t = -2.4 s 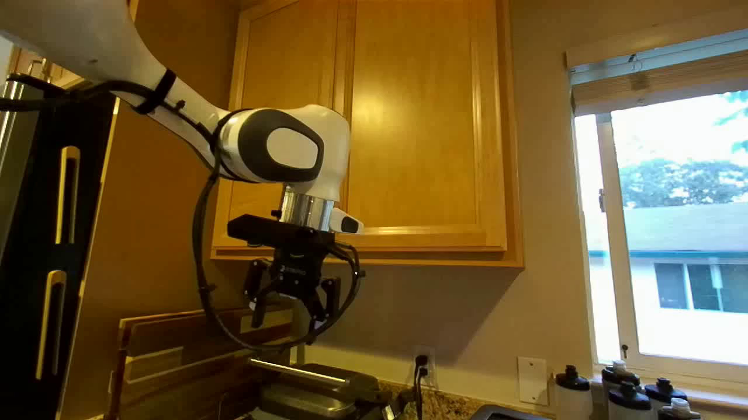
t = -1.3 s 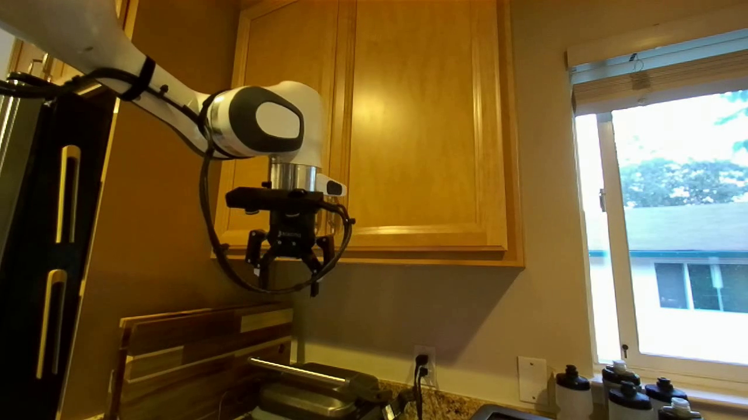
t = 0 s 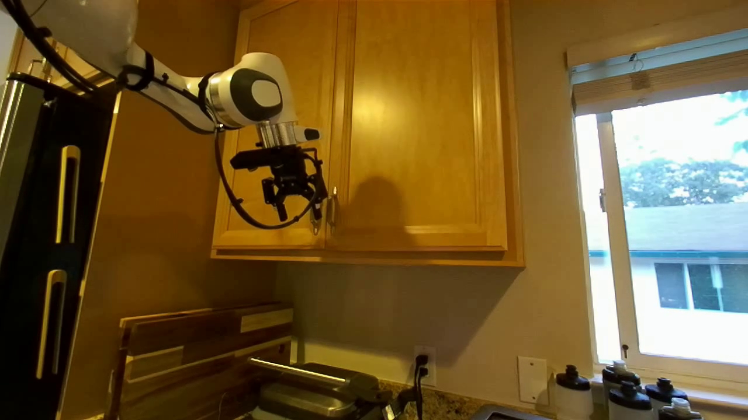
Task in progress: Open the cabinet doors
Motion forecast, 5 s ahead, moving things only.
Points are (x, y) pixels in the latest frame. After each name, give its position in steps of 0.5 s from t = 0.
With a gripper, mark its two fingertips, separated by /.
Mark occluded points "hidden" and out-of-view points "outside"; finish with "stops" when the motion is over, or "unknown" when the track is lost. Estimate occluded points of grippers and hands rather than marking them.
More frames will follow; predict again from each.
wooden cabinet door: (282, 124) (282, 124) (282, 124) (282, 124) (282, 124) (282, 124) (282, 124) (282, 124) (282, 124) (278, 123) (259, 120)
gripper: (318, 219)/(286, 221) (314, 216)/(285, 217) (311, 218)/(295, 219) (315, 216)/(300, 217) (317, 213)/(288, 217) (319, 214)/(288, 219) (321, 217)/(291, 222) (318, 218)/(301, 220) (317, 218)/(312, 218) (312, 217)/(306, 218) (273, 211)/(266, 212)

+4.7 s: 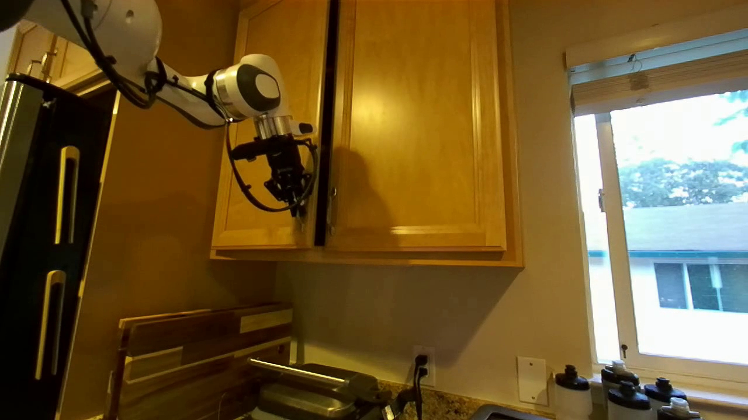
wooden cabinet door: (276, 123) (251, 119) (229, 114) (239, 116) (249, 118) (258, 119) (263, 120) (267, 121) (268, 121) (260, 120) (244, 117)
gripper: (303, 215)/(297, 216) (253, 208)/(246, 209) (199, 203)/(191, 205) (175, 208)/(168, 209) (207, 225)/(177, 223) (260, 218)/(216, 215) (319, 214)/(278, 216) (314, 217)/(276, 218) (301, 215)/(265, 215) (287, 215)/(247, 215) (257, 213)/(213, 214)

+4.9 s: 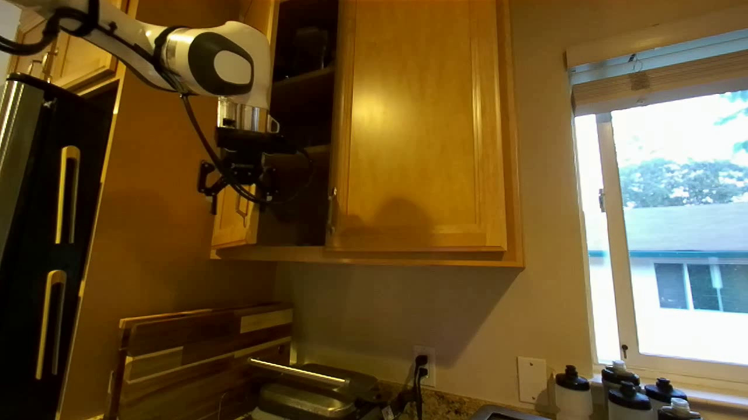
wooden cabinet door: (247, 118) (228, 115) (195, 113) (161, 115) (139, 118) (133, 120) stops
gripper: (261, 213)/(217, 214) (227, 210)/(179, 212) (165, 206)/(113, 205) (122, 215)/(74, 211) (168, 220)/(123, 217) (219, 238)/(178, 236) (246, 241)/(205, 237) (266, 233)/(229, 227) (294, 215)/(263, 210) (311, 207)/(283, 205) (320, 205)/(293, 204)

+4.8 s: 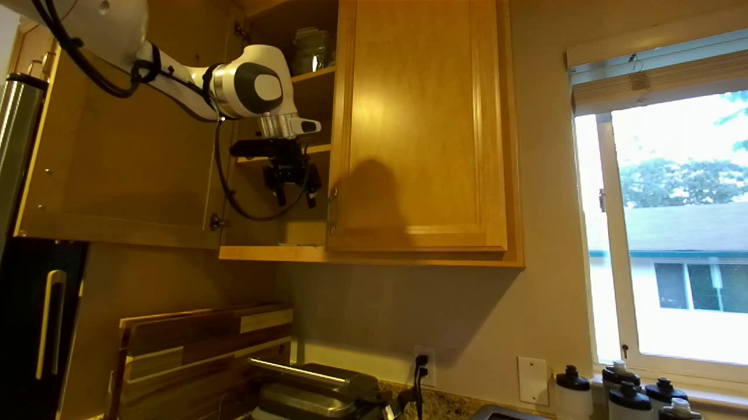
wooden cabinet door: (417, 120) (417, 120) (417, 120) (417, 120) (417, 120) (415, 120) (412, 120) (406, 118) (401, 116) stops
gripper: (312, 207)/(285, 205) (332, 200)/(304, 202) (341, 209)/(316, 214) (337, 215)/(326, 218) (336, 216)/(330, 218) (334, 216)/(329, 217) (323, 212)/(319, 213) (314, 206)/(310, 206) (308, 200)/(304, 200) (302, 192)/(299, 192) (309, 179)/(306, 180)

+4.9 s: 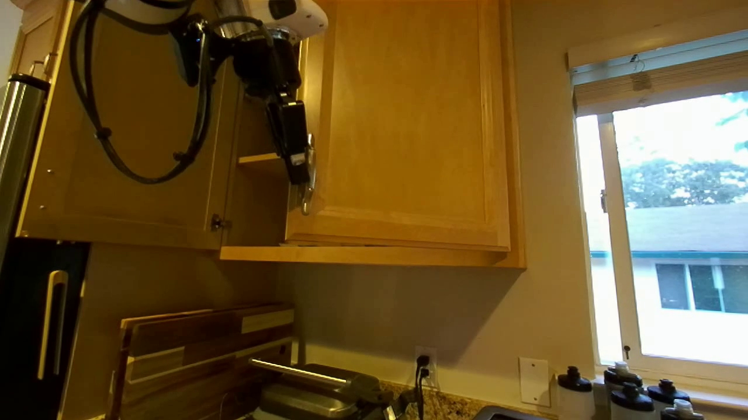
gripper: (305, 182)/(302, 183) (368, 172)/(366, 174) (386, 164)/(380, 189) (365, 128)/(366, 187) (356, 165)/(348, 206) (345, 170)/(336, 211) (274, 187)/(262, 225) (264, 162)/(252, 198) (273, 171)/(257, 200) (278, 183)/(265, 204) (276, 183)/(275, 197)

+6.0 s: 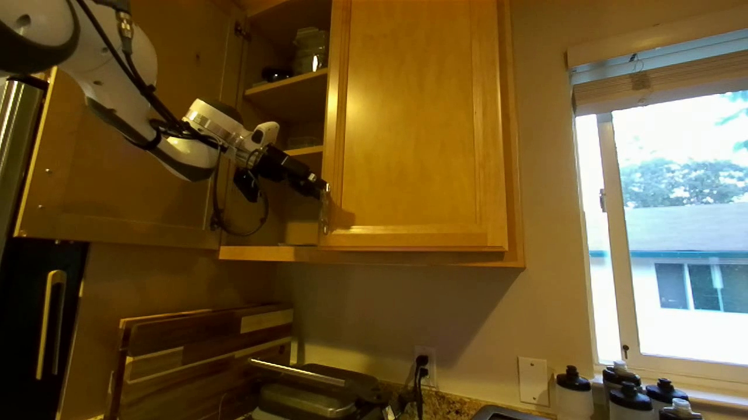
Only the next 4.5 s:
wooden cabinet door: (413, 120) (410, 119) (403, 117) (429, 114) (477, 111) (525, 109) (535, 108) (542, 108) (551, 108) (572, 108)
gripper: (325, 187)/(325, 199) (332, 183)/(334, 195) (309, 167)/(320, 184) (307, 135)/(338, 163) (327, 114)/(376, 155) (340, 126)/(367, 177) (350, 165)/(348, 211) (347, 207)/(323, 242) (316, 235)/(280, 256) (311, 238)/(274, 258)

